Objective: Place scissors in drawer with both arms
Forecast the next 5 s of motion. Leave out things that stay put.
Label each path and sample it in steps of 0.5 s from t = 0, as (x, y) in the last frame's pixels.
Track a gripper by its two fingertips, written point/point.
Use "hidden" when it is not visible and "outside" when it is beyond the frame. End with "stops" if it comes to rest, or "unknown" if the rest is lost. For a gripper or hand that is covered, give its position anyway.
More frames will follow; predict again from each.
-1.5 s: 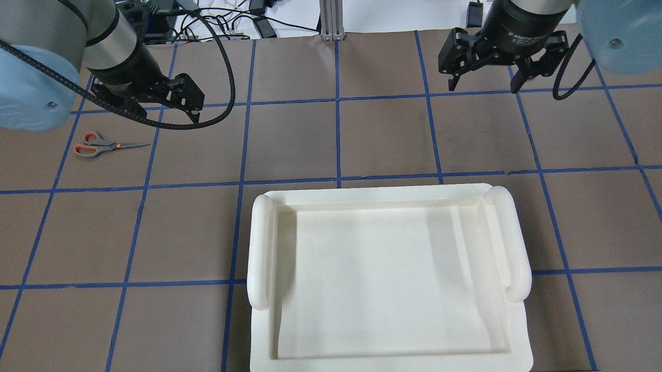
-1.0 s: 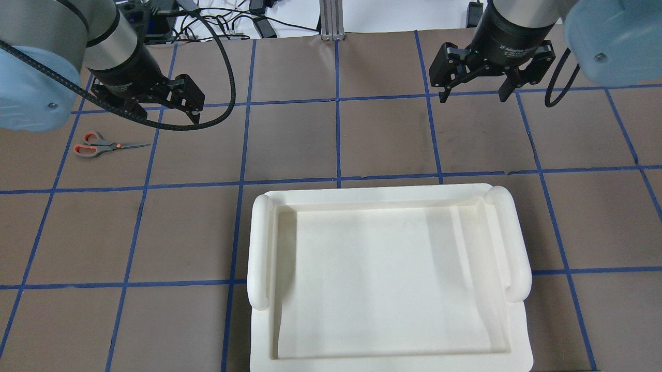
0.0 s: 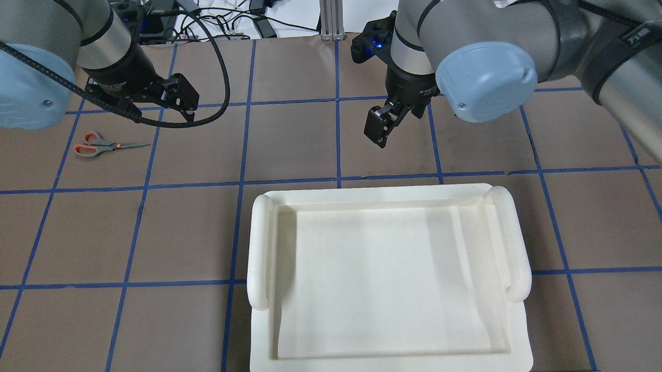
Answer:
robot's left gripper: (144, 120)/(191, 120) (146, 122)/(194, 122) (153, 133)/(199, 133) (138, 132)/(180, 138) (110, 129)/(139, 148) (96, 125)/(108, 154) (97, 120)/(92, 153) (97, 125)/(88, 156) (110, 132)/(101, 162) (115, 134)/(106, 162) (117, 139)/(110, 160)
robot's right gripper: (381, 144)/(415, 117) (372, 157)/(401, 127) (368, 164)/(391, 132) (369, 181)/(379, 145) (365, 189)/(370, 154) (366, 200)/(363, 166) (369, 204)/(365, 171) (368, 203)/(365, 170) (368, 205)/(364, 173) stops

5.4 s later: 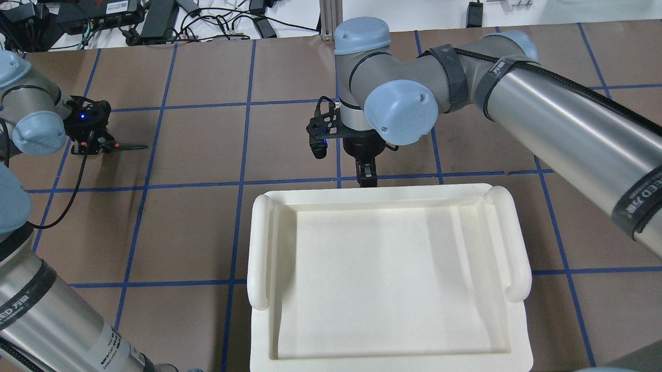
orange-handled scissors: (104, 146) (102, 136) (96, 131) (90, 134) (85, 134) stops
wooden drawer with white handle: hidden hidden hidden hidden hidden hidden hidden (367, 219) (367, 213) (366, 205) (365, 197)
cabinet with white tray top: (388, 281) (388, 281) (388, 280) (388, 280) (385, 273) (383, 263) (386, 266) (388, 278) (388, 278) (388, 274) (389, 270)
robot's left gripper: (114, 141)/(110, 153) (112, 131)/(109, 141) (109, 127)/(106, 138) (102, 132)/(98, 142) (96, 132)/(92, 143) (94, 131)/(89, 142) stops
robot's right gripper: (369, 207)/(364, 177) (367, 204)/(363, 173) (366, 202)/(362, 171) (365, 202)/(361, 171) (363, 198)/(359, 166) (360, 191)/(356, 159) (357, 184)/(354, 151) (356, 175)/(353, 142) (357, 164)/(355, 132) (356, 156)/(353, 125) (355, 151)/(353, 119)

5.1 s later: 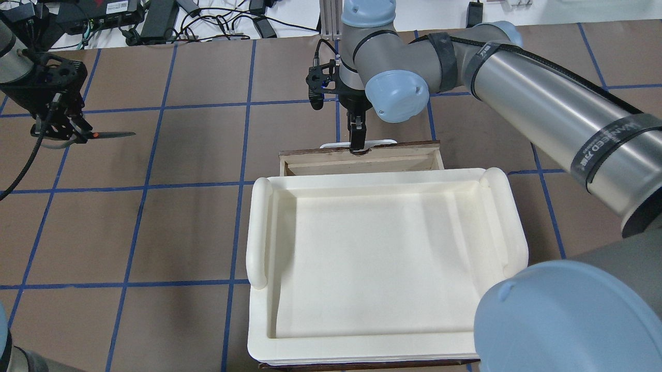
orange-handled scissors: (81, 134) (80, 134) (79, 134) (79, 134) (80, 134) (82, 132) (91, 125) (119, 118) (179, 113) (241, 123) (296, 143)
wooden drawer with white handle: (365, 194) (365, 189) (364, 184) (364, 179) stops
robot's left gripper: (90, 132)/(86, 143) (90, 132)/(85, 142) (89, 132)/(85, 143) (89, 132)/(84, 143) (89, 132)/(84, 142) (92, 129)/(88, 140) (96, 123)/(93, 134) (128, 112)/(126, 124) (187, 108)/(187, 119) (252, 118)/(252, 130) (305, 138)/(305, 151)
robot's right gripper: (354, 149)/(353, 117) (353, 144)/(351, 112) (352, 137)/(350, 104) (354, 130)/(352, 96) (351, 124)/(349, 90) (351, 121)/(349, 87) (363, 104)/(364, 67) (407, 94)/(410, 56) (432, 97)/(444, 59) (434, 98)/(460, 67) (437, 87)/(477, 65)

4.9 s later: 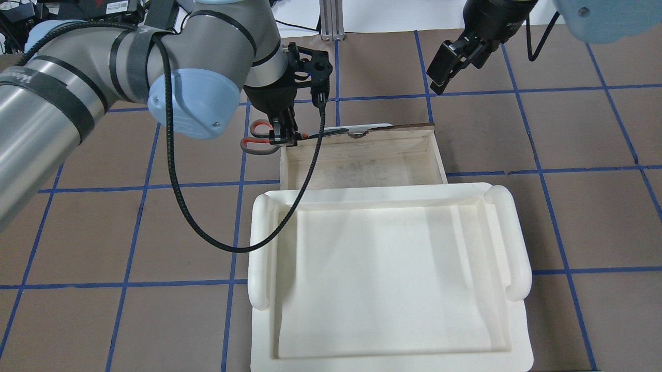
orange-handled scissors: (284, 137) (322, 158) (336, 170) (341, 178) (342, 182) stops
robot's left gripper: (293, 132)/(292, 145) (332, 155)/(332, 168) (341, 167)/(341, 179) (346, 178)/(346, 189) (345, 173)/(346, 193) (320, 130)/(331, 157) (243, 96)/(274, 113) (170, 96)/(215, 97) (127, 95)/(176, 94) (133, 95)/(183, 92) (139, 105)/(188, 98)
robot's right gripper: (436, 90)/(473, 66) (440, 80)/(486, 63) (453, 75)/(500, 61) (457, 75)/(507, 65) (479, 76)/(533, 65) (478, 78)/(532, 67) (476, 79)/(529, 68) (475, 79)/(529, 69) (457, 81)/(513, 76) stops

